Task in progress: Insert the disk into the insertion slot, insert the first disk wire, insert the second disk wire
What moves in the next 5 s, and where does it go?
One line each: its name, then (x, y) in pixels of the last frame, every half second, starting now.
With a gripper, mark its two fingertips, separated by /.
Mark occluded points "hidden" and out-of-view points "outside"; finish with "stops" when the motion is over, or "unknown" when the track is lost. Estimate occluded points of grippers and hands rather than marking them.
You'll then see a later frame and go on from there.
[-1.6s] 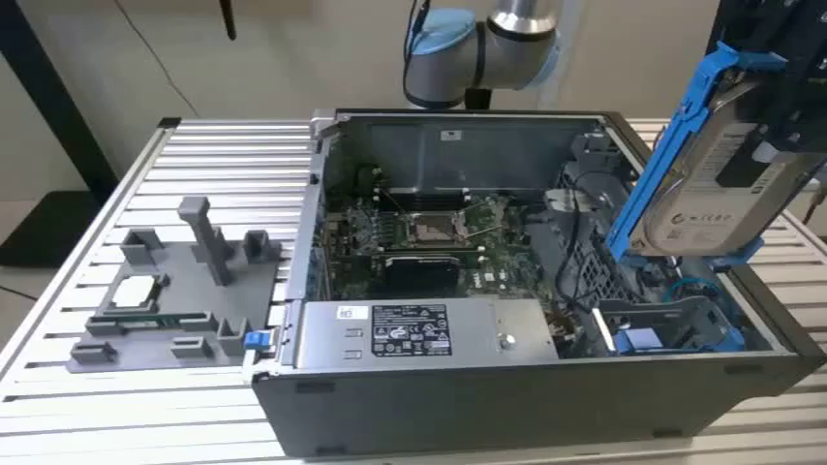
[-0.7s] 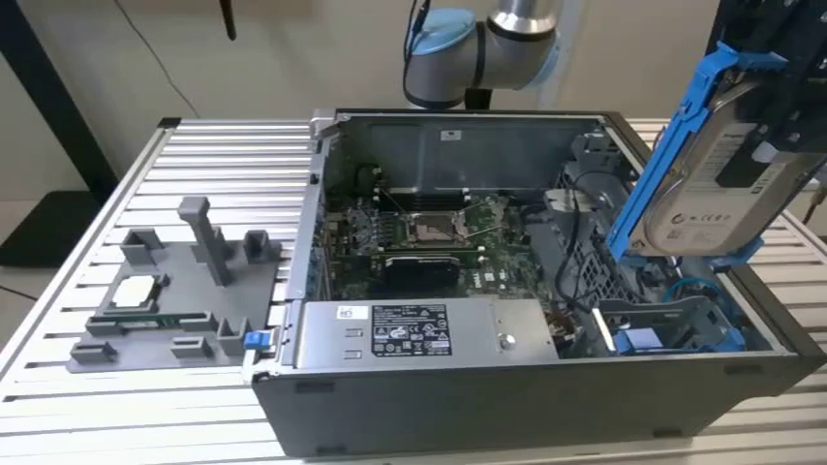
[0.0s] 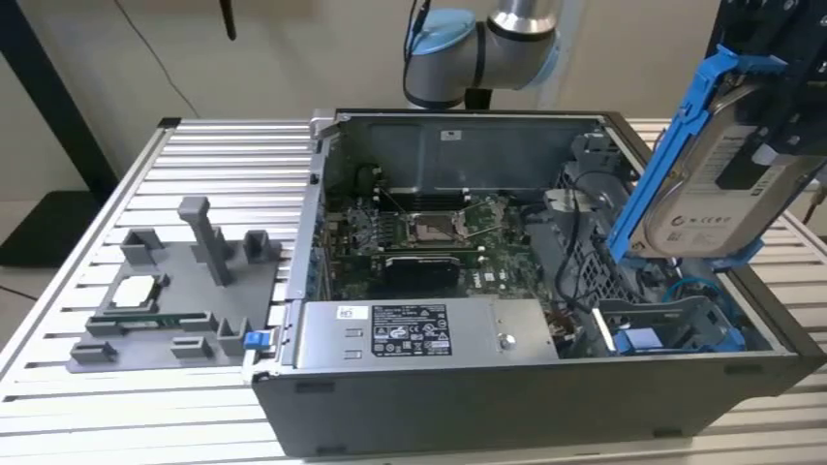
hard disk in blue caddy: (725, 168) (725, 170) (726, 174) (729, 181) (736, 186) (742, 189) (747, 192) (749, 193) (751, 195) (753, 197) (757, 203)
gripper: (717, 176)/(717, 176) (717, 178)/(717, 178) (717, 181)/(717, 181) (719, 189)/(719, 189) (727, 194)/(727, 194) (736, 197)/(736, 197) (738, 197)/(738, 197) (738, 197)/(738, 197) (740, 199)/(740, 199) (746, 203)/(746, 203) (751, 208)/(751, 208)

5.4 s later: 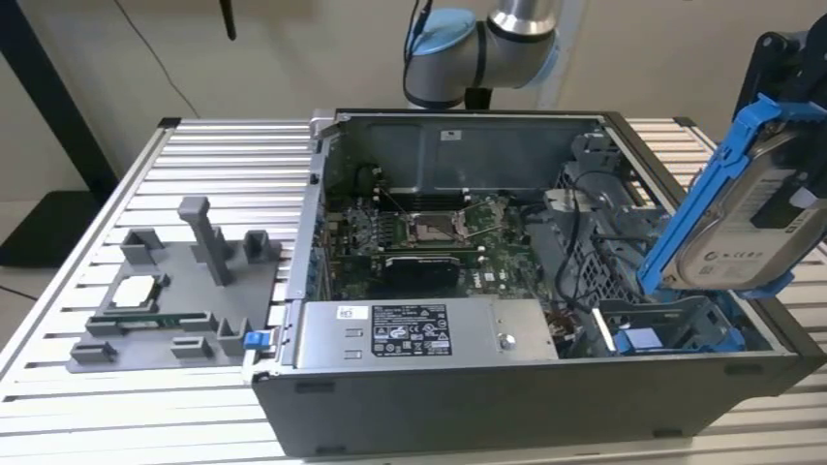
hard disk in blue caddy: (759, 208) (754, 216) (746, 222) (735, 229) (730, 232) (725, 235) (720, 239) (716, 246) (711, 253) (707, 259) (704, 264)
gripper: (751, 212)/(751, 212) (745, 220)/(745, 220) (740, 225)/(740, 225) (729, 231)/(729, 231) (722, 234)/(722, 234) (716, 235)/(716, 235) (710, 241)/(710, 241) (706, 247)/(706, 247) (702, 252)/(702, 252) (698, 258)/(698, 258) (694, 263)/(694, 263)

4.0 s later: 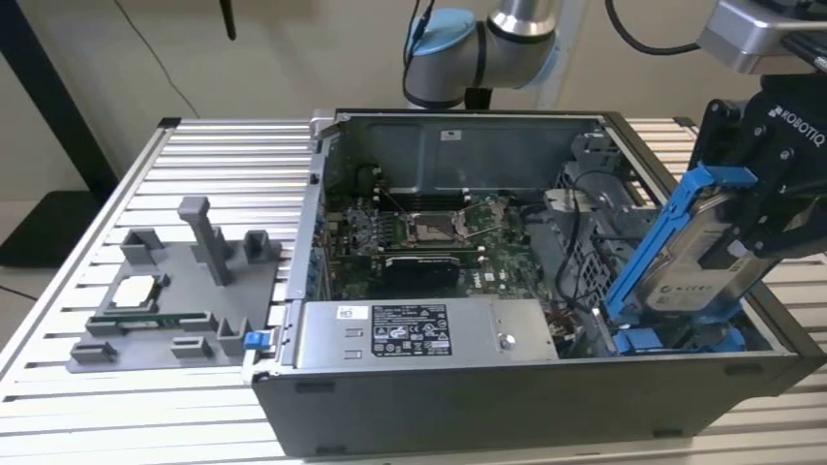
hard disk in blue caddy: (711, 253) (707, 259) (704, 264) (700, 270) (697, 275) (694, 280) (680, 302) (647, 351) stops
gripper: (702, 252)/(702, 252) (698, 258)/(698, 258) (694, 263)/(694, 263) (690, 268)/(690, 268) (684, 275)/(684, 275) (682, 278)/(682, 278) (675, 261)/(696, 291) (665, 232)/(719, 313) stops

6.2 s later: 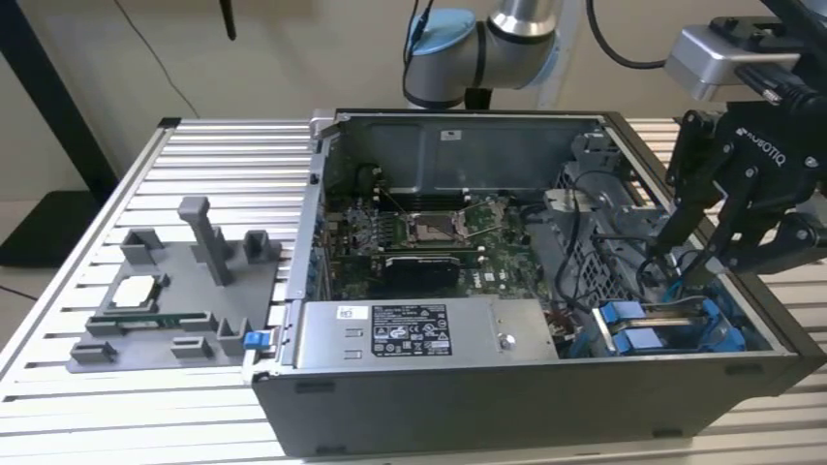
gripper: (662, 214)/(717, 295) (662, 214)/(717, 295) (658, 210)/(712, 288) (652, 202)/(702, 278) (649, 195)/(694, 272) (647, 197)/(692, 273) (646, 199)/(691, 275) (646, 199)/(690, 275) (646, 200)/(691, 276) (646, 200)/(691, 276) (660, 244)/(660, 244)

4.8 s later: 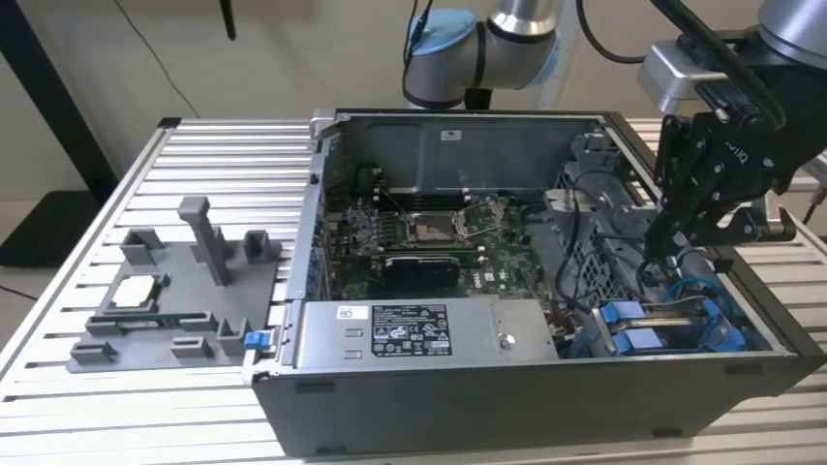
gripper: (660, 244)/(660, 244) (660, 244)/(660, 244) (659, 245)/(659, 245) (658, 246)/(658, 246) (644, 202)/(688, 278) (643, 202)/(687, 278) (640, 202)/(684, 278) (639, 202)/(683, 278) (652, 247)/(652, 247) stops

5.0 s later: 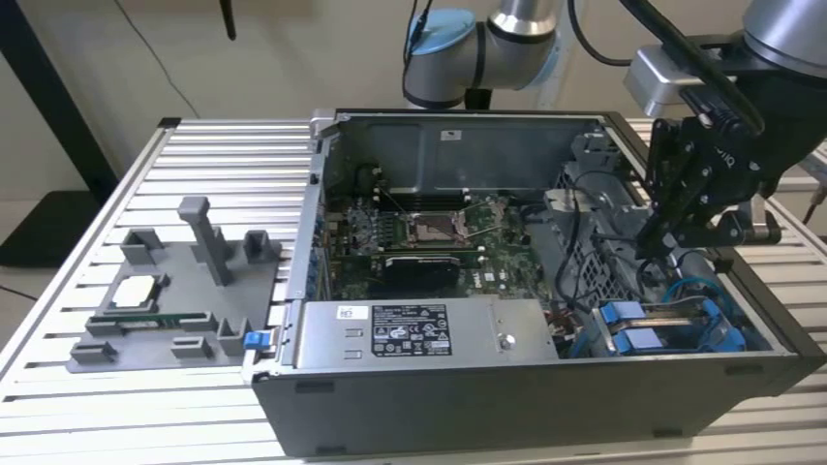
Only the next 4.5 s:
gripper: (651, 247)/(651, 247) (651, 247)/(651, 247) (658, 248)/(658, 248) (665, 249)/(665, 249) (673, 252)/(673, 252) (682, 256)/(682, 256) (689, 264)/(689, 264) (692, 269)/(692, 269) (690, 272)/(690, 272) (693, 276)/(693, 276)

